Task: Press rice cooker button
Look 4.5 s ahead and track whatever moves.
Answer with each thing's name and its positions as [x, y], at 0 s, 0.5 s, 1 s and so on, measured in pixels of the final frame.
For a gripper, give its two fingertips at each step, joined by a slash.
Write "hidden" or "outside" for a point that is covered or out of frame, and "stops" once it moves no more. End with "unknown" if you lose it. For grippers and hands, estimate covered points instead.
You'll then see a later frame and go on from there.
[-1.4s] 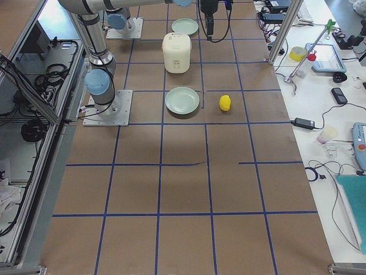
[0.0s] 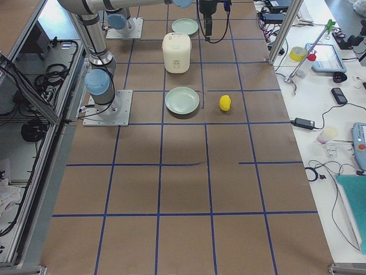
cream rice cooker lid: [177, 42] [177, 42] [177, 42] [177, 42] [177, 42] [177, 42] [177, 41] [176, 40] [176, 36] [176, 22]
black robot gripper: [207, 41]/[208, 41] [199, 40]/[200, 40] [190, 39]/[191, 39] [182, 41]/[184, 41] [178, 46]/[179, 46] [177, 47]/[178, 47] [177, 47]/[179, 47] [181, 46]/[183, 46] [187, 44]/[188, 44] [197, 43]/[198, 43]

